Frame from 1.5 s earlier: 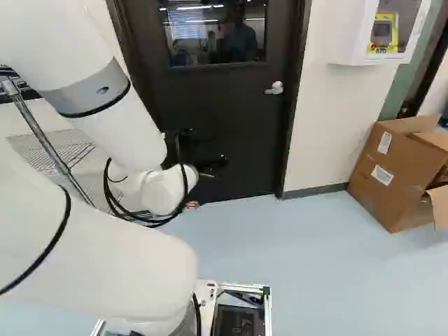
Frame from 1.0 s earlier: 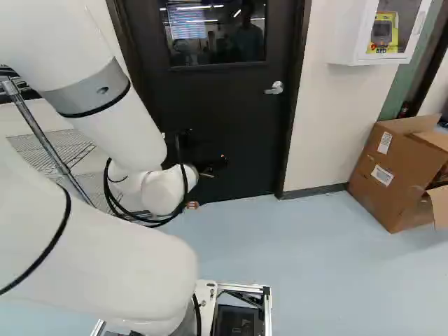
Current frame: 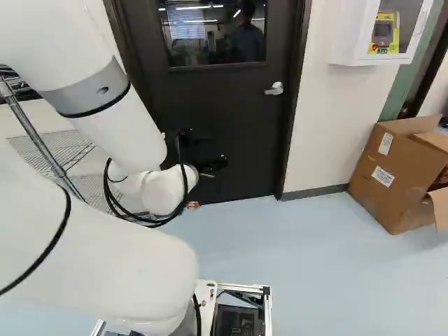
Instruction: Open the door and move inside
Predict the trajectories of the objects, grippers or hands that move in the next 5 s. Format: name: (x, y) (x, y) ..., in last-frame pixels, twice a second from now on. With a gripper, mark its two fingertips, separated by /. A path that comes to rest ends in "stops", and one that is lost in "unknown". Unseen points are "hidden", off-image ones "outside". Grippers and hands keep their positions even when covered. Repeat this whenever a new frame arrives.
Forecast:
black door with window and silver handle: (216, 97) (197, 100) (179, 103) (163, 106) (151, 109) (143, 113) stops
black robot gripper: (195, 156)/(225, 160) (195, 156)/(225, 160) (195, 156)/(225, 160) (195, 156)/(225, 160) (195, 156)/(225, 160) (195, 155)/(225, 159) (198, 151)/(228, 155) (203, 145)/(232, 148) (207, 132)/(236, 136) (210, 118)/(237, 121) (210, 104)/(237, 107)

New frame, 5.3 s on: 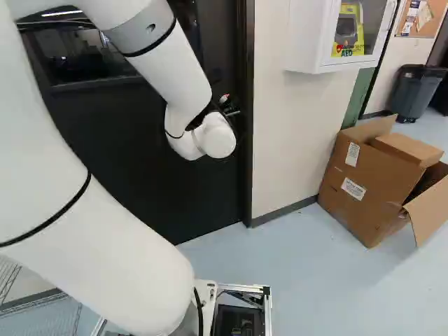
black robot gripper: (209, 97)/(236, 99) (209, 86)/(236, 88) (207, 80)/(233, 82) (205, 74)/(231, 77) (203, 78)/(228, 80) (202, 88)/(226, 90) (204, 99)/(223, 100) (207, 108)/(220, 109) (211, 117)/(218, 118) (210, 123)/(217, 123) (209, 128)/(216, 129)

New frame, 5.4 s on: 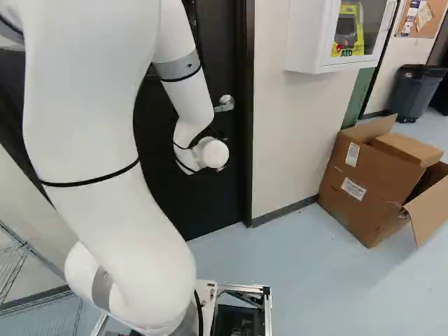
black robot gripper: (209, 133)/(215, 134) (204, 127)/(219, 129) (199, 121)/(220, 123) (194, 111)/(218, 113) (197, 102)/(221, 104) (202, 96)/(225, 98) (206, 96)/(225, 98) (212, 101)/(223, 102) (216, 109)/(222, 110) (218, 115)/(223, 115) (217, 117)/(223, 118)

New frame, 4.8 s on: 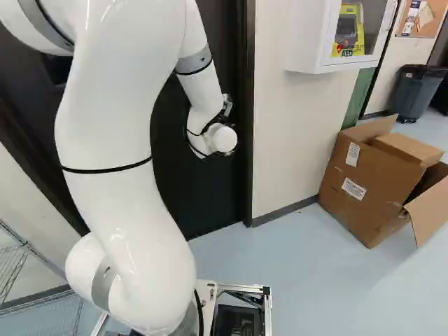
black door with window and silver handle: (141, 111) (138, 110) (135, 109) (133, 108) (130, 107) (127, 106) stops
black robot gripper: (218, 118)/(223, 118) (217, 117)/(223, 118) (214, 116)/(219, 116) (210, 114)/(215, 115) (206, 113)/(211, 113) (202, 112)/(207, 112) (198, 111)/(206, 112) (195, 112)/(205, 113) (192, 112)/(205, 113) (189, 113)/(208, 116) (188, 117)/(210, 120)

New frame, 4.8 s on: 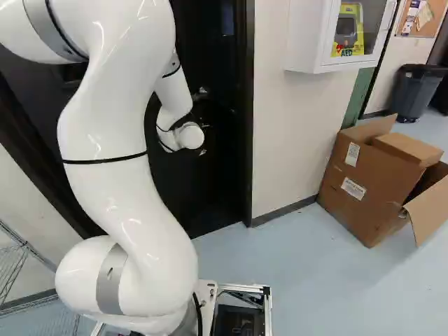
black door with window and silver handle: (125, 105) (125, 105) (125, 105) (125, 105) (125, 105) (123, 107) (122, 110) (121, 114) (123, 119) (124, 123) (125, 123)
black robot gripper: (188, 116)/(209, 118) (188, 120)/(211, 123) (189, 126)/(215, 128) (191, 129)/(218, 132) stops

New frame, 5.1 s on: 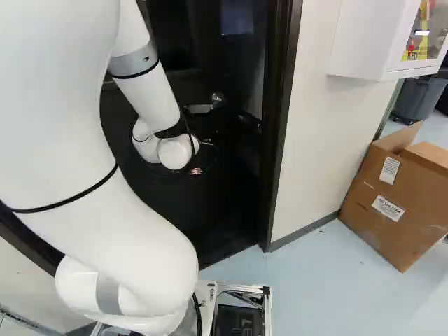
black door with window and silver handle: (125, 123) (125, 123) (124, 123) (120, 122) (117, 121) (113, 120) (109, 119) (104, 119) (98, 119) (92, 120) (87, 120)
black robot gripper: (190, 130)/(218, 133) (187, 128)/(214, 131) (181, 126)/(206, 128) (174, 124)/(199, 126) (168, 123)/(191, 125) (161, 122)/(184, 124) (154, 121)/(176, 123) (146, 121)/(168, 123) (139, 121)/(160, 123) (132, 121)/(153, 123) (125, 121)/(146, 123)

